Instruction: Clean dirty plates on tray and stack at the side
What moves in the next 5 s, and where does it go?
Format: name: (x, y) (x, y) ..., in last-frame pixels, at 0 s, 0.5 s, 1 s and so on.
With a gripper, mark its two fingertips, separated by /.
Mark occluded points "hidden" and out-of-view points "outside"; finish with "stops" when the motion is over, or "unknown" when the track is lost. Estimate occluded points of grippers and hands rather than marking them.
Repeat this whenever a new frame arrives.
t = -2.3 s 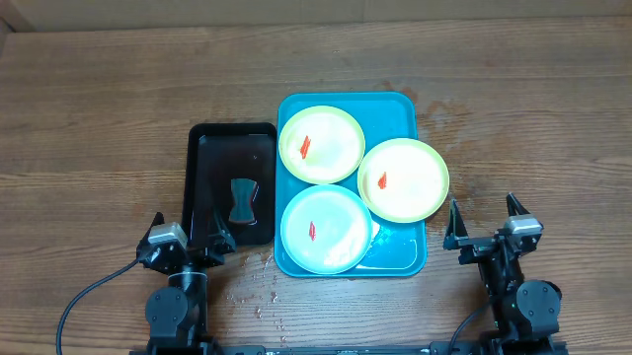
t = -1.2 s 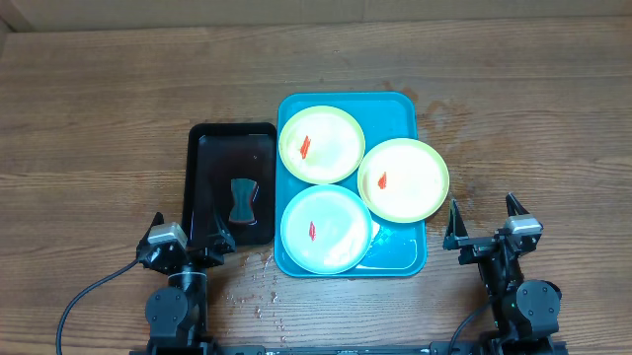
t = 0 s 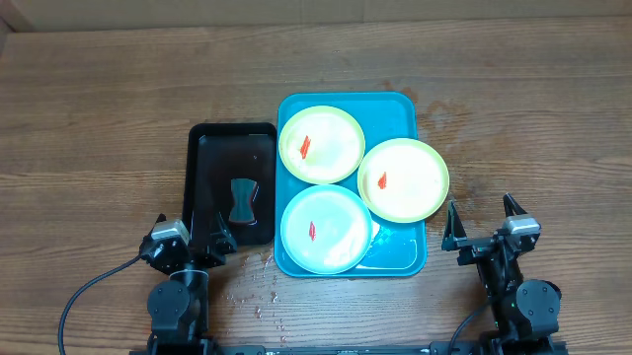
robot's left gripper: (165, 216)/(214, 205) (165, 216)/(214, 205) (165, 216)/(214, 205) (165, 216)/(214, 205) (163, 215)/(213, 204) (163, 215)/(212, 204) (162, 215)/(212, 203) (162, 215)/(212, 203) (167, 212)/(217, 203) (165, 209)/(215, 200) (147, 203)/(208, 204)
robot's right gripper: (450, 205)/(503, 197) (449, 205)/(502, 197) (445, 207)/(497, 197) (445, 207)/(497, 197) (445, 207)/(497, 197) (445, 207)/(497, 197) (445, 207)/(497, 197) (445, 207)/(497, 197) (445, 207)/(497, 197) (445, 207)/(497, 197) (468, 199)/(529, 186)

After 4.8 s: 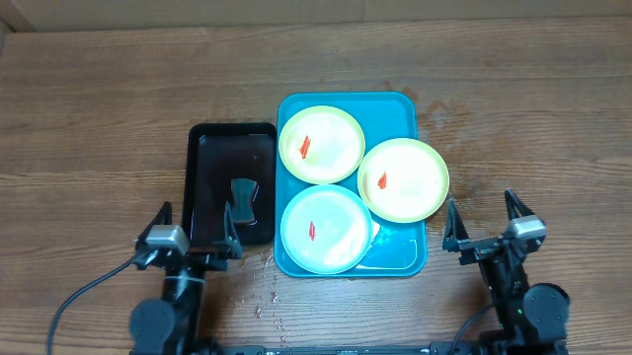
robot's left gripper: (171, 204)/(224, 202) (112, 190)/(186, 194) (144, 152)/(211, 148) (201, 161)/(234, 153) (207, 173)/(219, 170) (208, 179)/(230, 174) (210, 176)/(231, 172) (212, 176)/(234, 171) (213, 172)/(234, 168) (216, 168)/(233, 164) (221, 170)/(241, 166)
robot's right gripper: (449, 204)/(503, 193) (494, 175)/(565, 163) (472, 127)/(539, 120) (425, 139)/(456, 137) (416, 161)/(441, 166) (392, 193)/(413, 197) (379, 206)/(402, 208) (382, 213)/(404, 215) (382, 211)/(402, 213) (377, 133)/(397, 135) (363, 123)/(381, 124)

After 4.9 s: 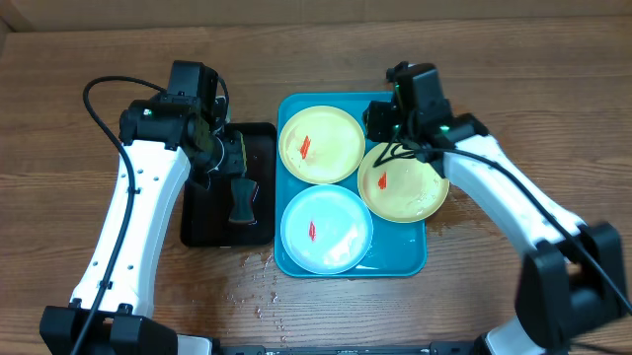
yellow plate with red smear: (322, 145) (322, 145) (322, 143) (322, 136) (324, 129) (327, 122) (330, 125) (335, 129) stops
robot's right gripper: (366, 119)/(384, 119) (361, 118)/(375, 118) (359, 129)/(368, 128) (362, 136)/(368, 136) (368, 111)/(368, 111) (364, 121)/(386, 120) (370, 130)/(372, 130) (379, 130)/(379, 130) (373, 122)/(386, 123) (377, 131)/(386, 132) (381, 126)/(381, 126)

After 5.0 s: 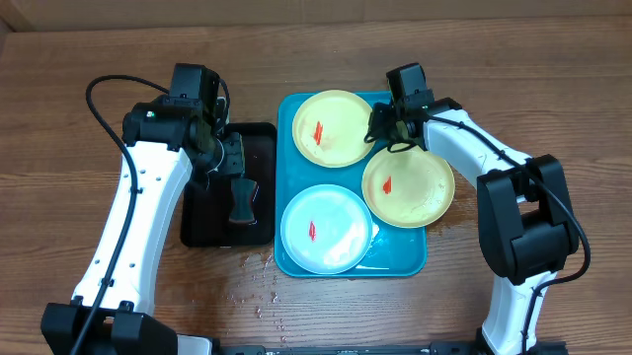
dark green sponge: (243, 201) (243, 201) (243, 201) (243, 201) (243, 201) (243, 201) (243, 201) (243, 201) (241, 197) (233, 174) (270, 149)
robot's left gripper: (217, 169)/(238, 166) (215, 169)/(236, 166) (217, 175)/(235, 172) (227, 202)/(243, 200) (232, 200)/(245, 198) (234, 206)/(246, 204) (240, 207)/(241, 207) (232, 206)/(243, 204) (237, 201)/(239, 201) (225, 170)/(225, 170) (226, 123)/(226, 123)

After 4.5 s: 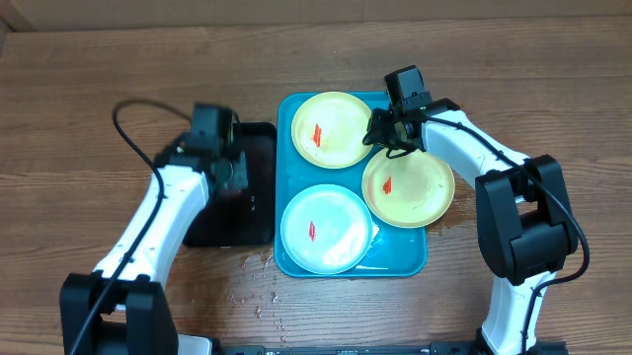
dark green sponge: (233, 174) (270, 149) (307, 124) (319, 122) (315, 128) (322, 128) (335, 115) (313, 122) (319, 129) (337, 117) (318, 136)
robot's left gripper: (225, 170)/(225, 170) (226, 123)/(226, 123) (301, 103)/(301, 103) (313, 117)/(313, 117) (311, 131)/(312, 131) (326, 136)/(326, 136) (332, 111)/(332, 111) (310, 126)/(310, 126) (327, 136)/(327, 136) (336, 117)/(336, 117) (315, 138)/(315, 138)

